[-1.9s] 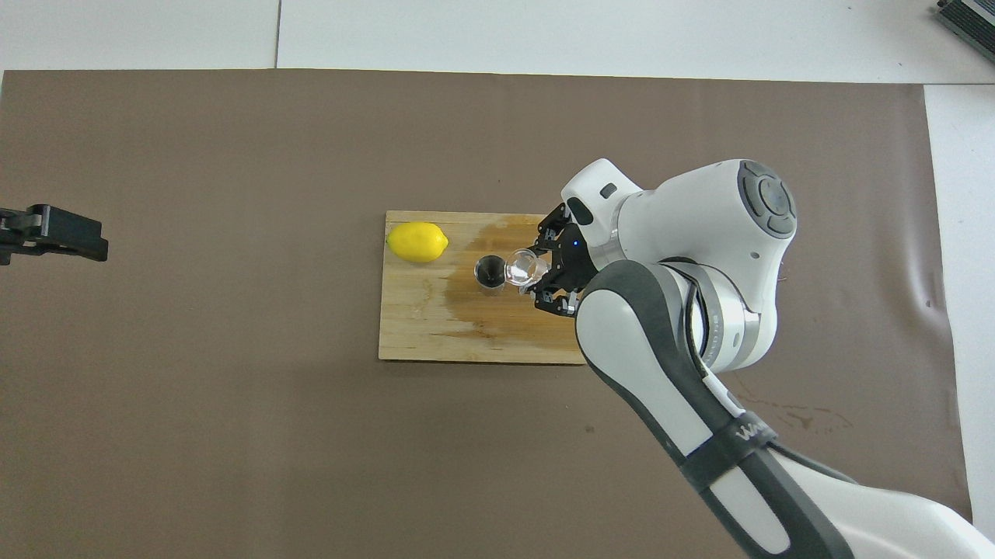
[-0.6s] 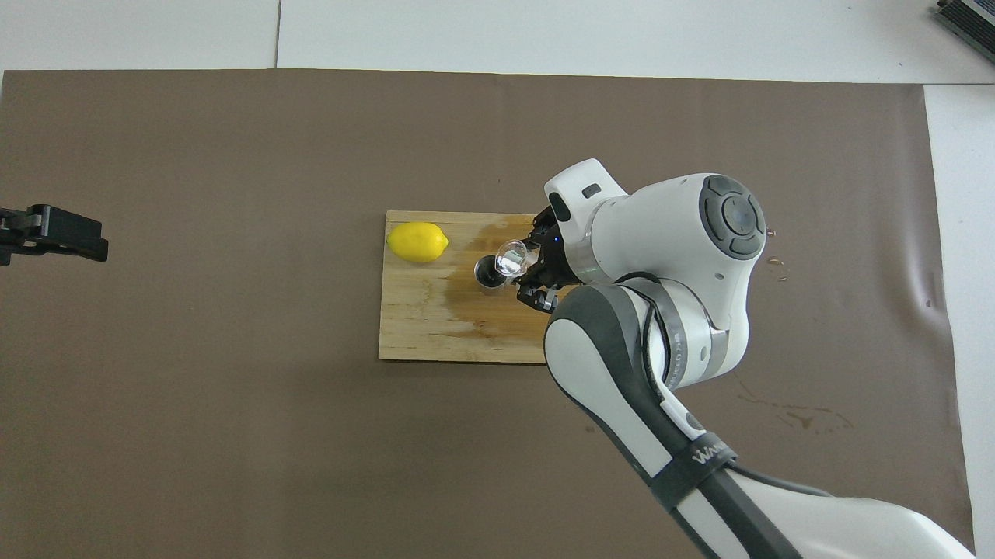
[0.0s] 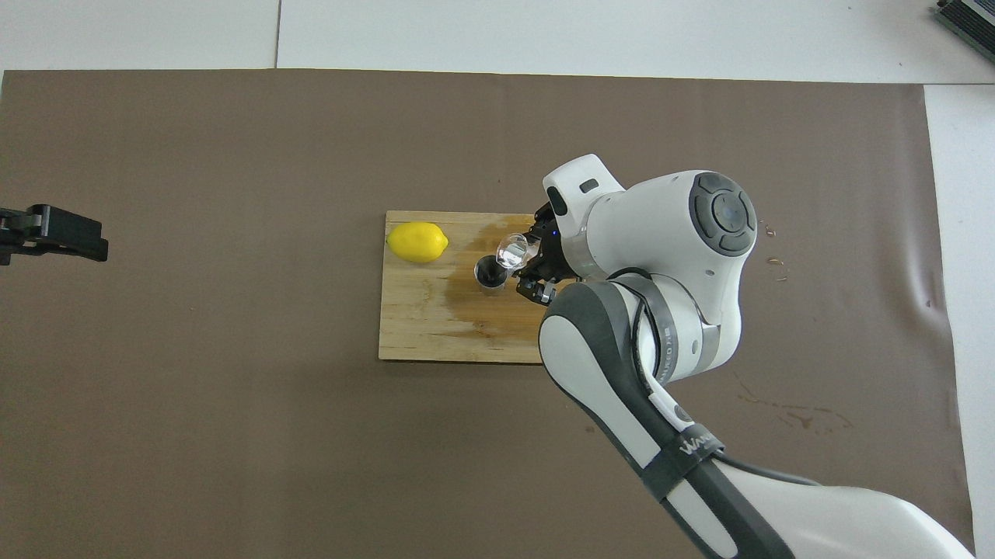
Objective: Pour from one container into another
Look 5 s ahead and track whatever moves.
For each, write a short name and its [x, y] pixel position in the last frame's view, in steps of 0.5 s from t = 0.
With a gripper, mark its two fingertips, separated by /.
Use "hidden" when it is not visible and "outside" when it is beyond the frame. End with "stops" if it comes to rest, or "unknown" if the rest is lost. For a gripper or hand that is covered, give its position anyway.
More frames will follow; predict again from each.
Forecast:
small clear glass: [513, 252] [518, 249] [511, 252] [506, 249] [507, 259] [507, 261] [504, 266] [501, 269] [497, 270] [496, 267] hidden

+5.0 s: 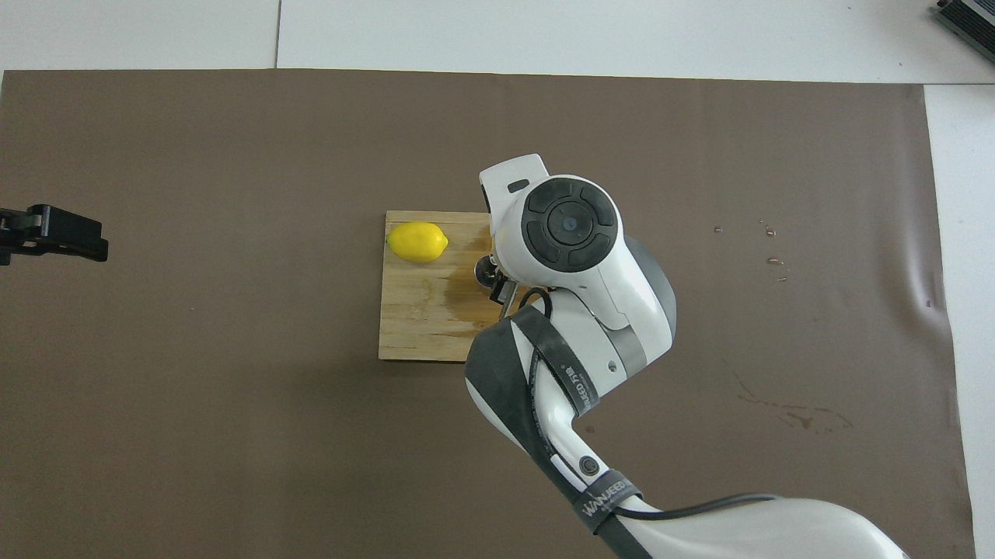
small clear glass: hidden hidden hidden hidden hidden hidden hidden hidden hidden [554, 189] [669, 150]
robot's right gripper: [522, 239]/[508, 269] [510, 247]/[498, 277] [512, 245]/[500, 276] [518, 241]/[506, 271] [519, 238]/[508, 268] [519, 236]/[509, 267] [514, 239]/[503, 271] [515, 238]/[505, 269] [520, 221]/[507, 252] [571, 177]/[553, 207] [720, 139]/[703, 168]

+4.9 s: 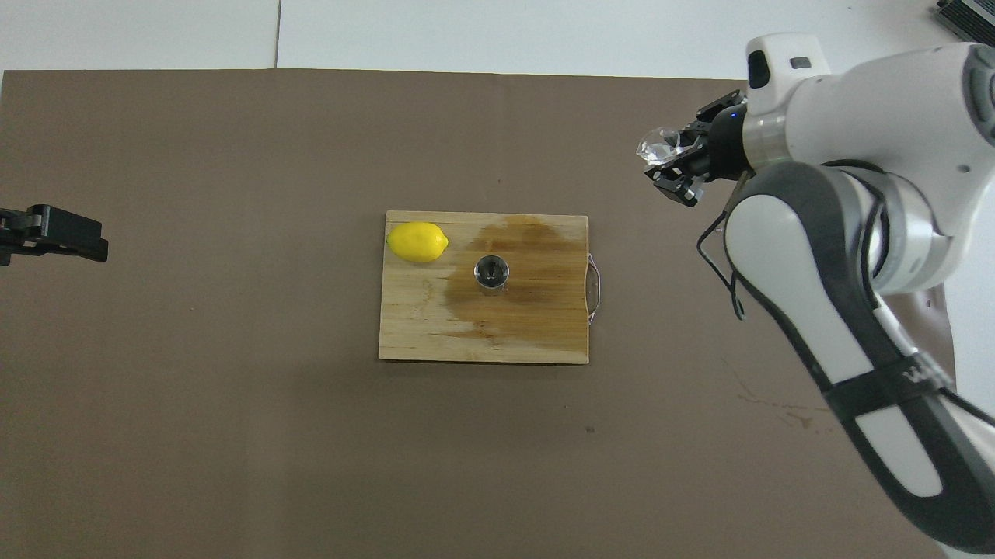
small clear glass: [658, 149] [770, 155] [829, 249] [814, 277] [802, 281] stops
robot's right gripper: [703, 139]/[685, 168] [847, 188]/[837, 214] [833, 253]/[830, 279] [799, 263]/[799, 290] [793, 263]/[793, 290] [790, 267]/[791, 294] [799, 245]/[800, 297] [848, 198]/[831, 242] [923, 183]/[870, 206] [986, 211]/[906, 214] outside/[947, 251]

